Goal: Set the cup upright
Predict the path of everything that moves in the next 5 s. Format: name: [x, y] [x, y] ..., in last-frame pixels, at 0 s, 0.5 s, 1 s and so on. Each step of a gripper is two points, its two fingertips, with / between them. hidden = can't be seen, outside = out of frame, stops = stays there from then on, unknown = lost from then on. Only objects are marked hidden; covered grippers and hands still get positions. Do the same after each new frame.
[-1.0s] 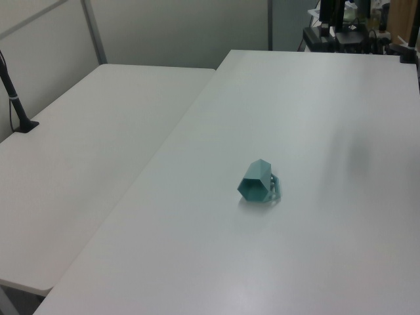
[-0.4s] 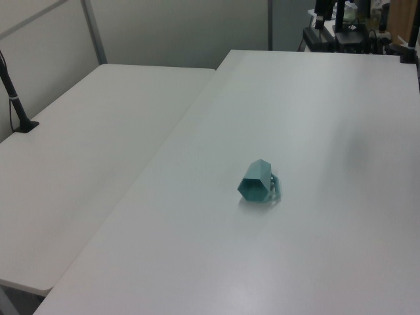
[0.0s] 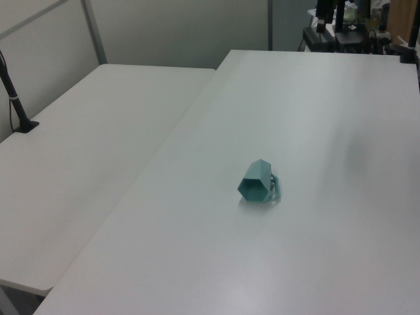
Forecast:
gripper: [328, 23]/[320, 31] [318, 27]/[307, 37] [296, 44]/[284, 63] [280, 73]/[266, 98] [266, 100]/[254, 131] [259, 119]/[249, 152] [260, 145]/[253, 180] [263, 165]/[258, 200] [251, 155]/[246, 188] [248, 162]/[245, 193] [255, 165]/[253, 193]

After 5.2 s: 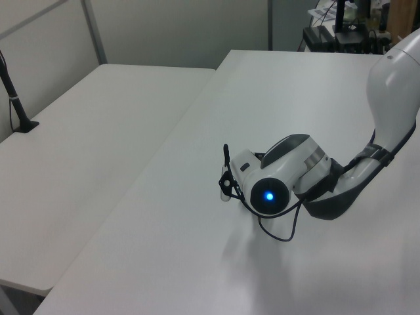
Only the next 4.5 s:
teal faceted cup with handle: hidden hidden hidden [258, 180] [257, 159] [262, 122] [279, 119] [297, 125] [301, 131] [301, 135]
gripper: [257, 165]/[255, 193] [256, 167]/[254, 187] [255, 166]/[255, 171] [256, 166]/[255, 171] [258, 155]/[258, 156] [264, 110]/[264, 111] [293, 103]/[292, 104] [305, 118]/[304, 118] [306, 122]/[305, 123] [312, 112]/[301, 121]

